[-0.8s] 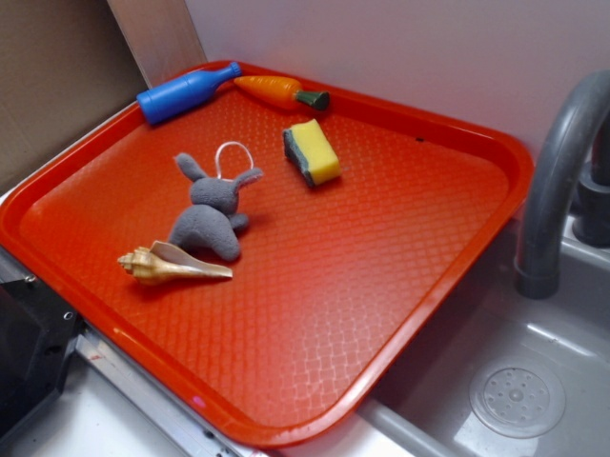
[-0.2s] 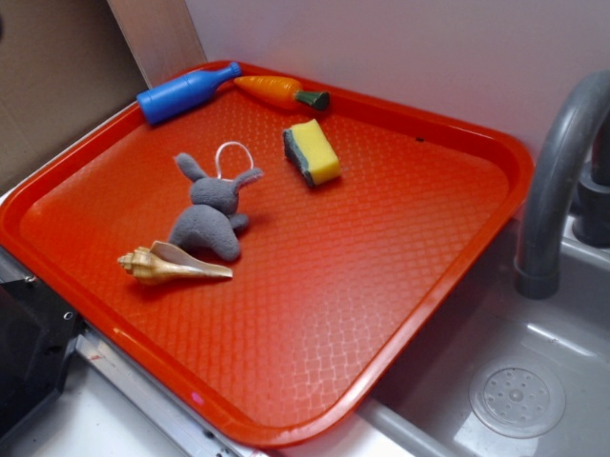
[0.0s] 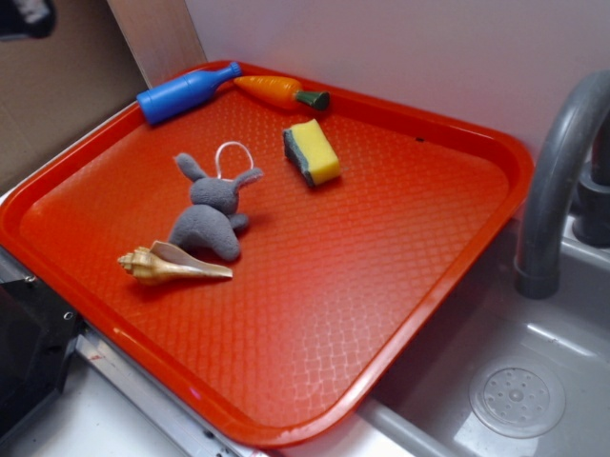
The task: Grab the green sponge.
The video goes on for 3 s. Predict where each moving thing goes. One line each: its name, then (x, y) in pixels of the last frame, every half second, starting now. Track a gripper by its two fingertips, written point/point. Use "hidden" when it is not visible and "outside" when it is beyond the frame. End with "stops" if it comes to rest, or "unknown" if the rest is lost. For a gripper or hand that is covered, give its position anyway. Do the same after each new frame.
yellow and green sponge: (311, 153) (311, 153) (311, 153) (311, 153) (311, 153) (311, 157) (256, 114)
robot's right gripper: outside/(39, 25) (80, 70)/(165, 41) (176, 98)/(252, 64) (253, 135)/(322, 106) (285, 150)/(350, 126) (301, 158)/(340, 144) (266, 116)/(297, 114)

